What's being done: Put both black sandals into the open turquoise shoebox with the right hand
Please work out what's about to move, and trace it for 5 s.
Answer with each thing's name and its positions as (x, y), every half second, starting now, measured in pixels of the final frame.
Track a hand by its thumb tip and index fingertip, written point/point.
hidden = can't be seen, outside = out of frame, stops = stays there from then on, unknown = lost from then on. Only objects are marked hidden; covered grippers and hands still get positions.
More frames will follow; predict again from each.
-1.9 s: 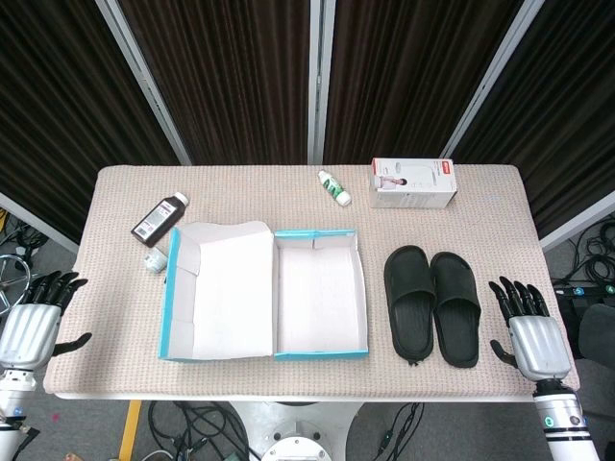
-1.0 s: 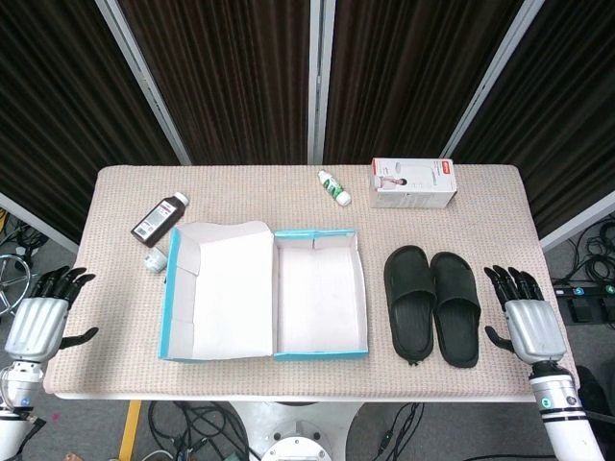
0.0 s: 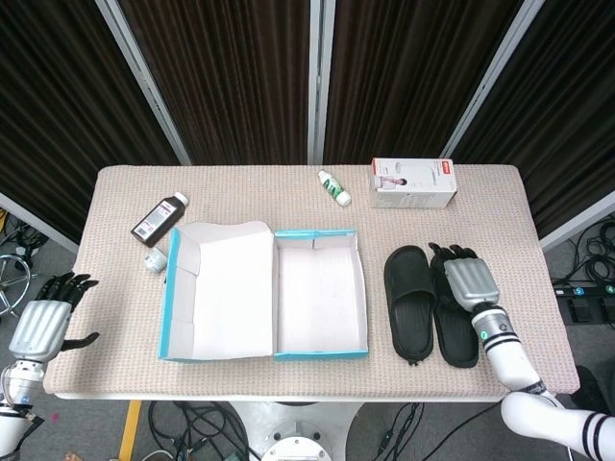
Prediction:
black sandal: (409, 303) (409, 303) (408, 303) (408, 303) (407, 303) (407, 296) (411, 286) (392, 273) (351, 272) (317, 278) (299, 286)
left robot hand: (99, 334)/(98, 282) (99, 335)/(97, 282) (100, 336)/(100, 283) (104, 337)/(106, 284) (106, 339)/(107, 285) (106, 339)/(107, 285) (111, 336)/(113, 283) (112, 332)/(113, 279) (107, 332)/(107, 278) (99, 330)/(99, 276) (96, 330)/(96, 276)
right robot hand: (438, 299)/(430, 244) (417, 293)/(406, 243) (414, 288)/(401, 242) (416, 286)/(400, 244) (416, 283)/(398, 241) (416, 279)/(400, 238) (426, 275)/(405, 235) (411, 267)/(389, 219) (376, 268)/(353, 220) (341, 273)/(321, 228) (322, 278)/(301, 235)

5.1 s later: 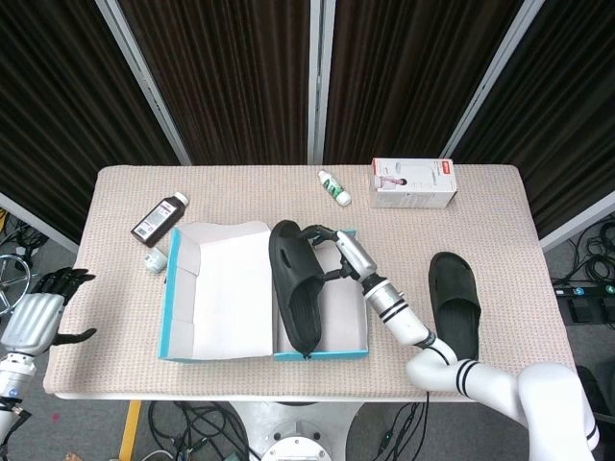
left robot hand: (95, 330)/(95, 277) (93, 328)/(93, 276) (95, 330)/(96, 277) (98, 331)/(98, 278) (100, 333)/(101, 280) (102, 333)/(103, 280) (103, 333)/(104, 280) (103, 333)/(104, 280) (105, 331)/(107, 279) (111, 328)/(112, 277) (116, 331)/(119, 279)
right robot hand: (318, 279)/(297, 236) (308, 278)/(289, 236) (308, 284)/(289, 242) (312, 291)/(294, 248) (315, 293)/(298, 250) (318, 290)/(301, 249) (317, 291)/(296, 245) (316, 291)/(293, 235) (315, 282)/(302, 219) (349, 271)/(340, 206) (418, 284)/(410, 224)

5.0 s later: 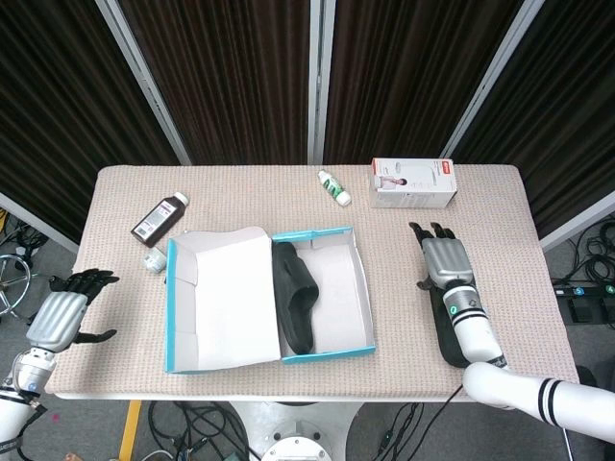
black sandal: (455, 309) (455, 309) (455, 309) (455, 310) (454, 312) (454, 301) (417, 281) (359, 276) (336, 284) (340, 289) (340, 296)
left robot hand: (116, 331)/(119, 279) (117, 333)/(120, 280) (120, 335)/(124, 283) (123, 337)/(127, 285) (124, 338)/(129, 285) (127, 336)/(133, 283) (126, 334)/(131, 282) (123, 332)/(127, 280) stops
right robot hand: (418, 284)/(410, 224) (456, 307)/(451, 249) (456, 306)/(447, 254) (454, 305)/(443, 255) (455, 302)/(444, 258) (461, 293)/(446, 250) (432, 277)/(414, 228) (378, 274)/(359, 224) (356, 279)/(337, 231) (358, 281)/(338, 237) (358, 289)/(336, 244)

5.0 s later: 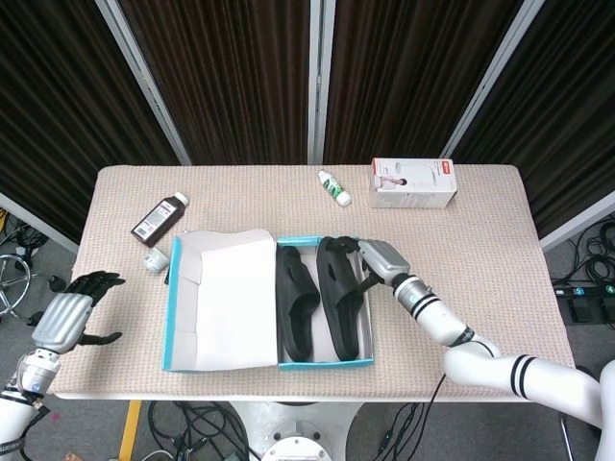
left robot hand: (122, 334)/(125, 281) (122, 333)/(126, 280) (122, 332)/(126, 280) (120, 332)/(123, 279) (119, 332)/(122, 279) (118, 332)/(121, 279) (117, 333)/(120, 280) (118, 333)/(121, 280) (118, 334)/(121, 281) (119, 331)/(122, 278) (117, 323)/(118, 271)
right robot hand: (358, 289)/(335, 244) (358, 288)/(334, 227) (355, 284)/(331, 216) (318, 289)/(296, 237) (312, 298)/(293, 253) (312, 301)/(295, 259) (303, 309)/(286, 267) (304, 318)/(287, 276) (309, 316)/(294, 276) (330, 298)/(315, 253) (404, 282)/(392, 234)

